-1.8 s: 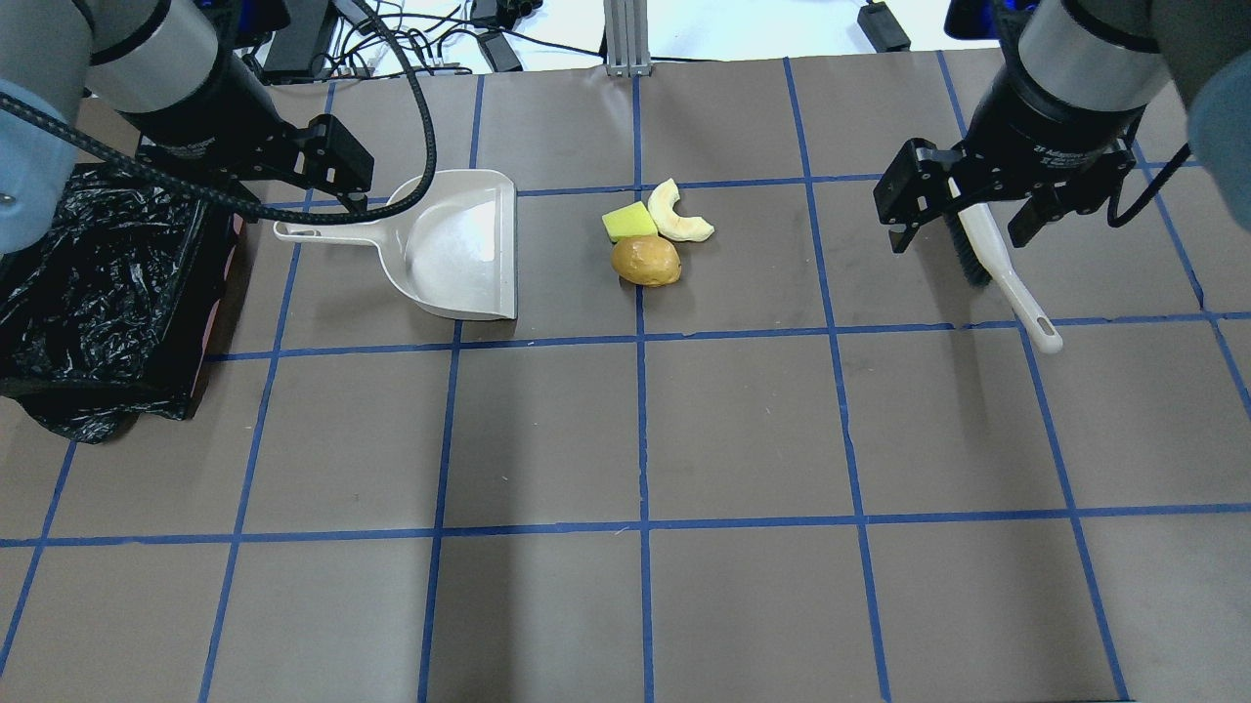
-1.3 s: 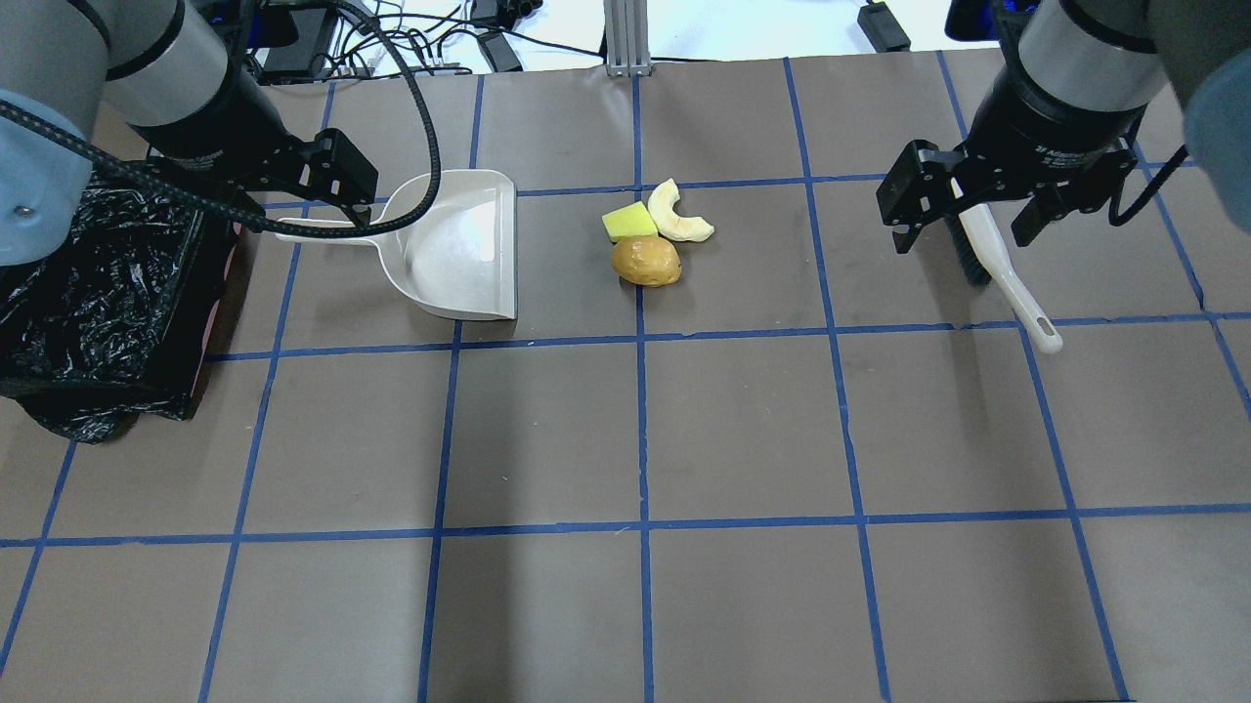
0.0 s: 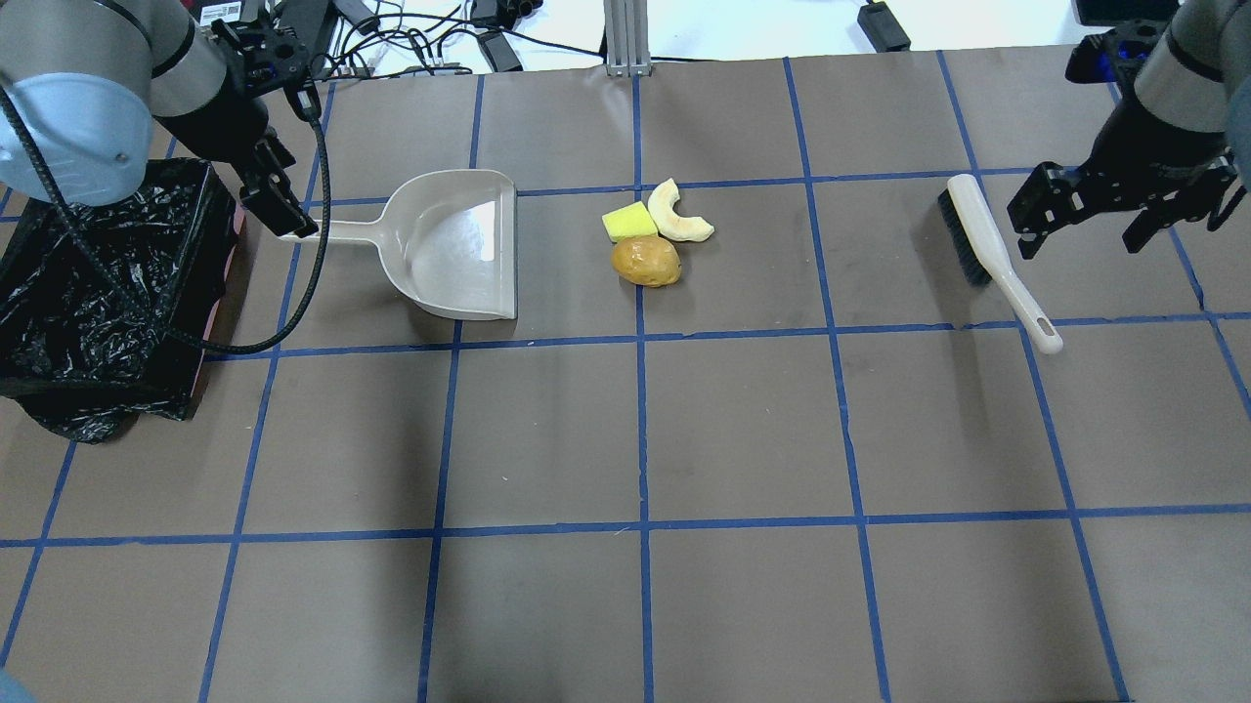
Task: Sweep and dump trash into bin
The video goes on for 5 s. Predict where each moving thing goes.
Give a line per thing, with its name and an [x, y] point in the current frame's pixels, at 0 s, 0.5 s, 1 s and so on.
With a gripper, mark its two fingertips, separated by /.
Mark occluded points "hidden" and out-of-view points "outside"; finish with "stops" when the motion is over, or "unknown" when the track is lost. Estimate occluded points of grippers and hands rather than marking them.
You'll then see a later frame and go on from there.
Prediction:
robot's left gripper: [292, 171]/[312, 233] [302, 186]/[301, 247] [310, 197]/[304, 254] [304, 195]/[297, 252] [316, 207]/[314, 262] [329, 215]/[328, 268] [333, 223]/[332, 265] [336, 237]/[335, 256] stops
robot's right gripper: [1027, 253]/[1123, 248] [1058, 280]/[1142, 273] [1030, 300]/[1102, 291] [1006, 318]/[1069, 303] [992, 323]/[1051, 309] [991, 326]/[1046, 317] [996, 328]/[1043, 322] [1003, 333]/[1029, 331] [1012, 334]/[1019, 334] [1011, 337]/[1018, 336] [1003, 341]/[1025, 340]

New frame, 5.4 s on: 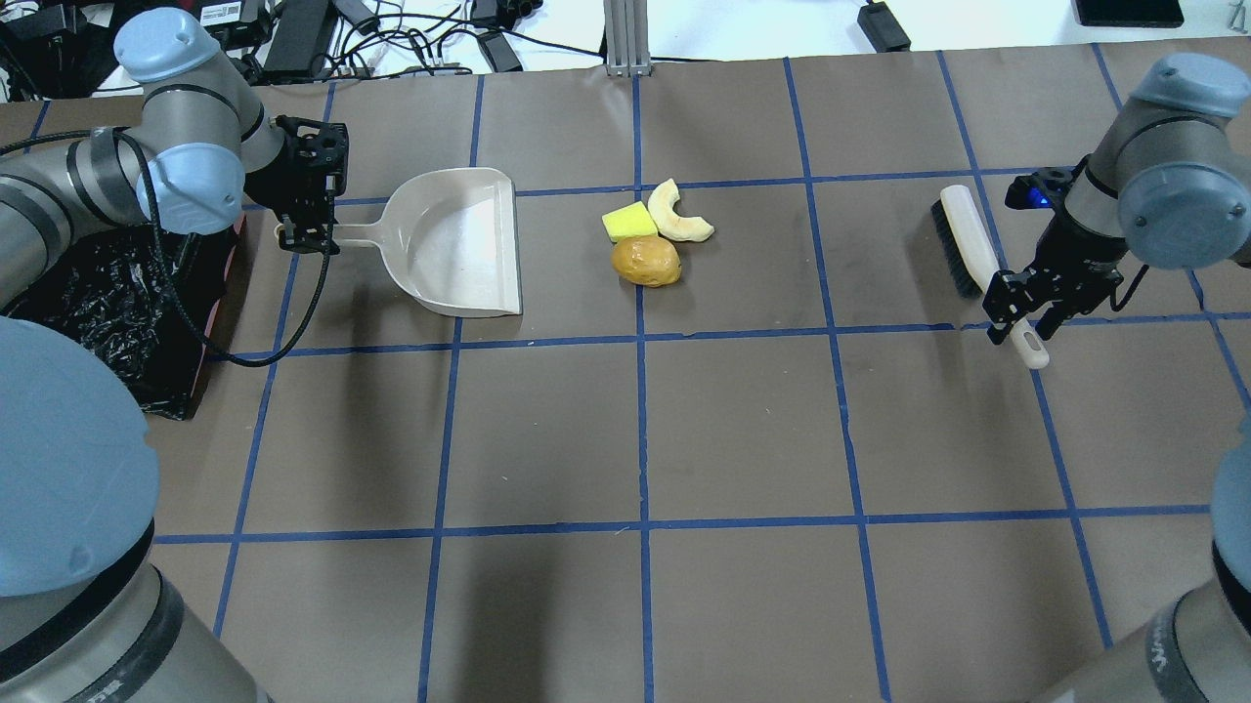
white hand brush with black bristles: [987, 268] [987, 268] [988, 268] [988, 264] [953, 250] [887, 237] [821, 235] [775, 242] [730, 249] [703, 253] [674, 257]
robot's right gripper: [994, 340]/[1037, 337] [995, 343]/[1037, 340] [998, 343]/[1033, 342] [1005, 341]/[1024, 341] [972, 323]/[991, 323] [891, 310]/[911, 311] [805, 299]/[824, 303] [747, 304]/[766, 309] [711, 315]/[730, 321] [684, 322]/[702, 328] [647, 322]/[666, 329]

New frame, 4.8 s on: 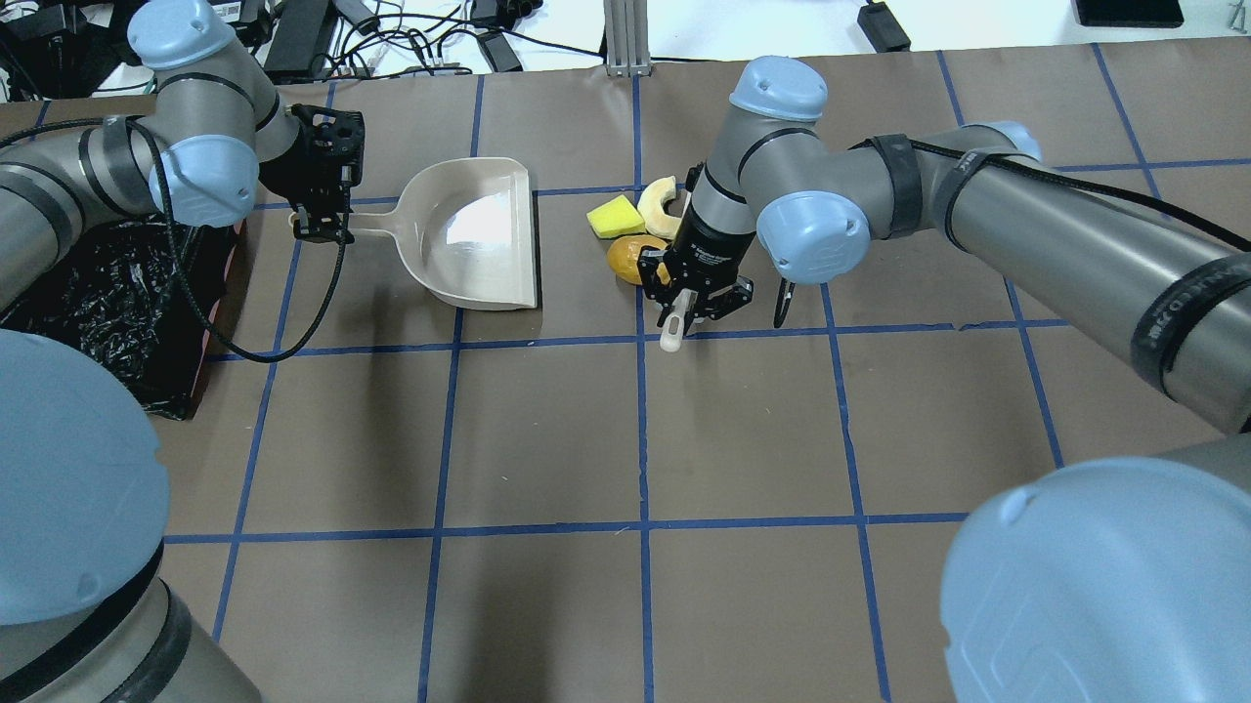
white hand brush with black bristles: [686, 256] [658, 259] [632, 260] [592, 256] [545, 254] [498, 254] [460, 255] [439, 249] [434, 235] [449, 215] [629, 185]
yellow sponge piece: [614, 217] [598, 212] [586, 208] [570, 201] [540, 194] [494, 195] hidden hidden hidden hidden [440, 182]
pale curved peel piece: [663, 211] [651, 209] [637, 209] hidden hidden hidden hidden hidden hidden [497, 209] [480, 182]
orange-brown potato-like lump: [639, 260] [622, 267] [600, 269] [564, 277] [513, 278] [459, 258] hidden hidden hidden [457, 264] [441, 243]
robot's right gripper: [663, 323]/[681, 330] [632, 325]/[651, 331] [606, 326]/[624, 333] [564, 316]/[582, 324] [515, 315]/[532, 324] [464, 313]/[482, 323] [412, 316]/[430, 327] [383, 299]/[401, 313] [371, 288]/[389, 303] [399, 267]/[417, 283] [571, 256]/[591, 266]

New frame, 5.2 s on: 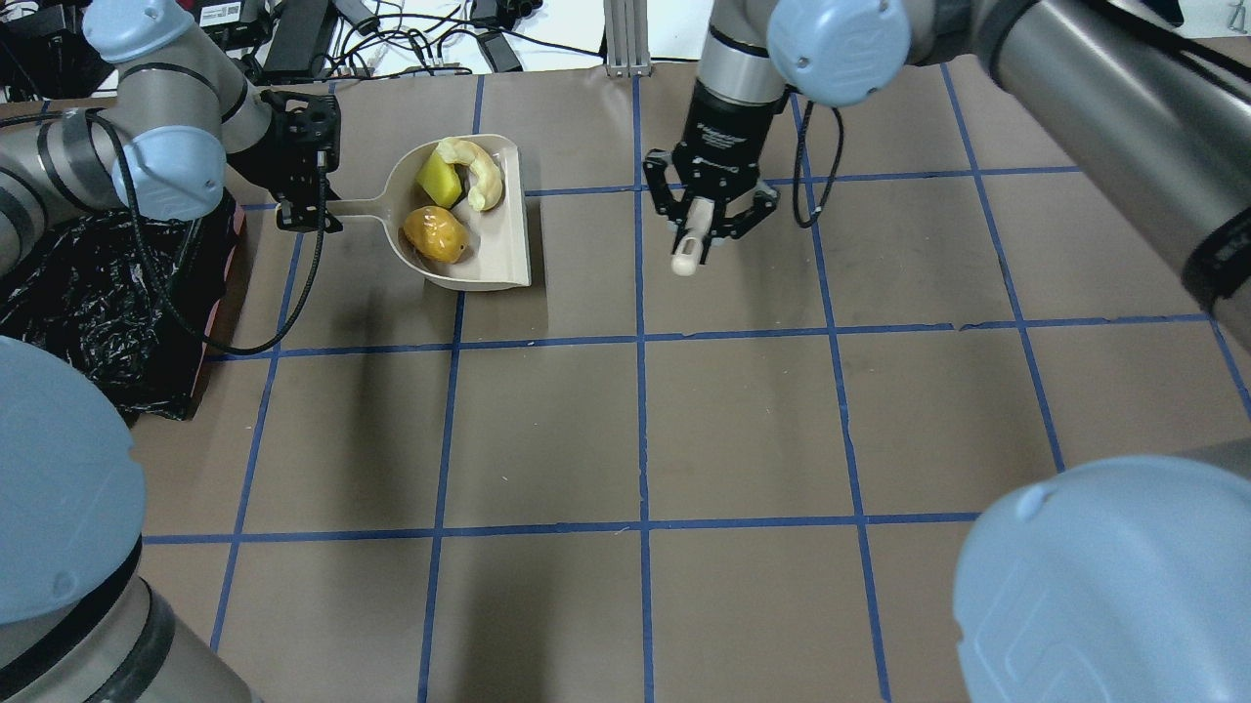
beige dustpan: [434, 211] [353, 182] [231, 159] [110, 181] [11, 225] [1, 261] [0, 277] stops
white hand brush with black bristles: [706, 172] [890, 200] [1003, 226] [1017, 225] [1007, 223] [1016, 234] [1015, 234] [1006, 235] [1002, 240] stops
yellow sponge piece: [440, 182] [352, 156] [229, 141] [109, 166] [14, 205] hidden hidden [0, 254] stops
pale curved peel piece: [473, 170] [388, 143] [264, 120] [145, 142] [51, 186] [22, 224] [16, 242] stops
orange-brown potato-like lump: [434, 234] [351, 209] [229, 188] [111, 214] [9, 262] [1, 298] [0, 313] [2, 313] [3, 314] [8, 317] [35, 324]
robot's left gripper: [339, 212]/[339, 232] [250, 192]/[252, 212] [110, 174]/[111, 196] outside outside outside outside outside outside outside outside
robot's right gripper: [671, 254]/[693, 261] [897, 268]/[921, 271] [1016, 298]/[1038, 297] [1031, 300]/[1053, 299] [1018, 297]/[1039, 296] [1025, 306]/[1046, 306] [1021, 305]/[1041, 307] [1013, 307]/[1033, 309] stops

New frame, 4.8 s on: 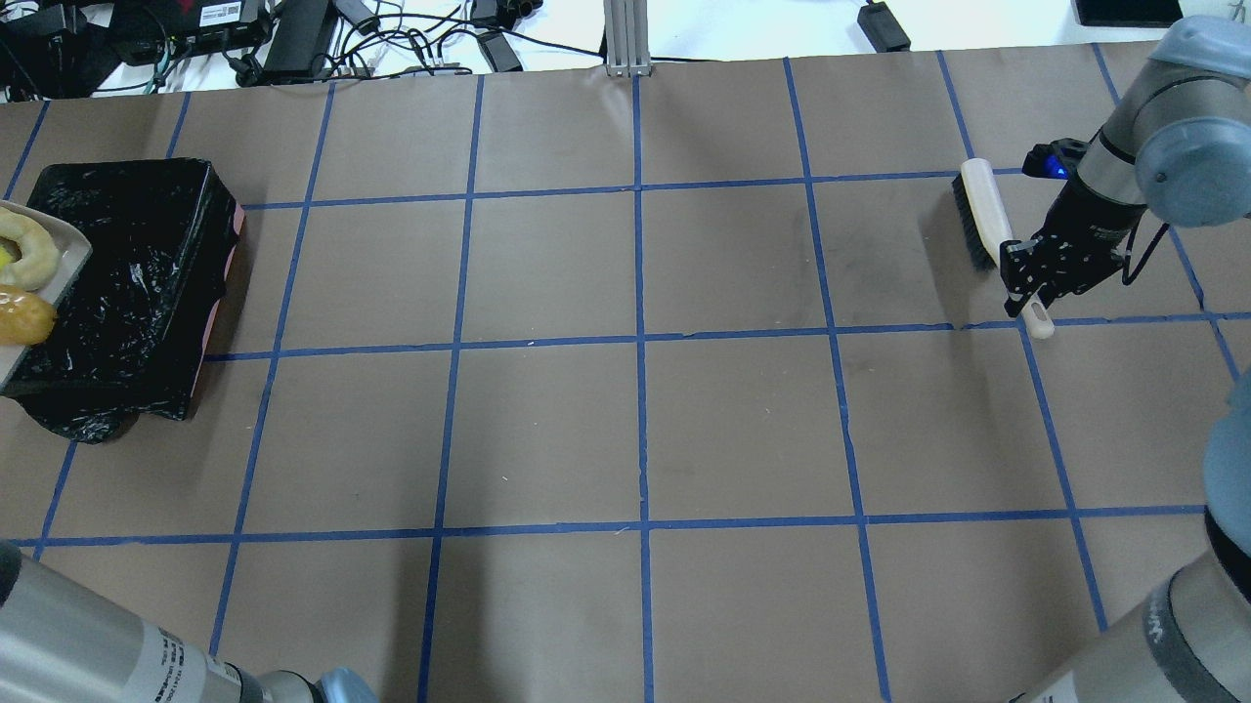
beige dustpan: [0, 279] [0, 270] [0, 261] [0, 254] [0, 246] [0, 237] [0, 227] [56, 193] [224, 161] [370, 172] [432, 216]
yellow sponge piece: [0, 258] [0, 252] [0, 247] [13, 263] [25, 280] [38, 306] [52, 341] [55, 348] [55, 348] hidden hidden
pale curved peel piece: [22, 248] [22, 244] [25, 241] [65, 254] [105, 268] [137, 274] [161, 272] stops
orange-brown potato-like lump: [16, 316] [61, 335] [106, 353] [106, 353] [106, 353] [106, 353] [106, 353] [106, 353] [106, 353] [106, 353] hidden
robot's left gripper: outside outside outside outside outside outside outside outside [99, 83]/[89, 109] [275, 136]/[269, 158] [342, 184]/[335, 203]
robot's right gripper: [1010, 313]/[1029, 314] [1001, 306]/[1050, 308] [1005, 275]/[1080, 281] [1035, 227]/[1122, 232] [943, 201]/[1031, 206] [901, 205]/[989, 201] [898, 201]/[990, 197] [885, 200]/[977, 200] [884, 206]/[977, 206] [878, 211]/[972, 209] [869, 216]/[962, 212]

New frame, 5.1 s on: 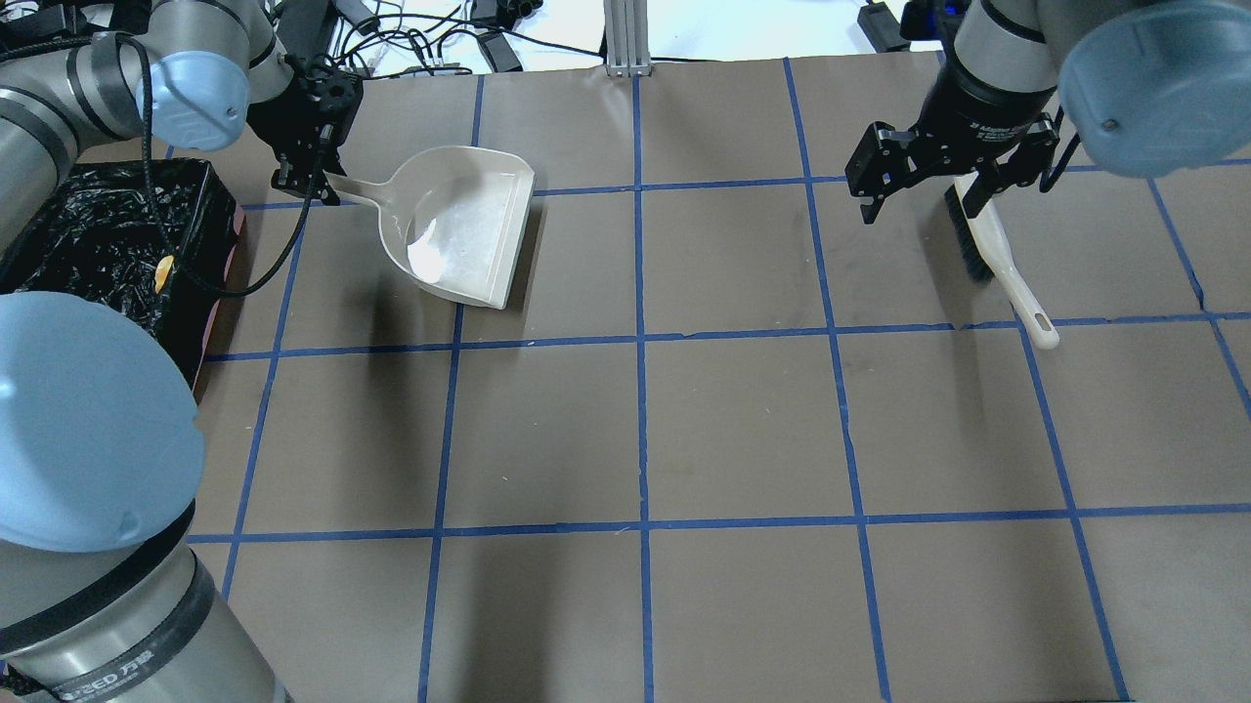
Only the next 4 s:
beige dustpan: [436, 223] [436, 233] [436, 240] [427, 247] stops
robot's left gripper: [343, 186]/[336, 205] [347, 193]/[339, 212] [347, 200]/[339, 219] [339, 208]/[331, 226] [338, 190]/[323, 225] [314, 138]/[308, 192] [276, 105]/[302, 161] [243, 123]/[315, 162] [267, 191]/[363, 195]

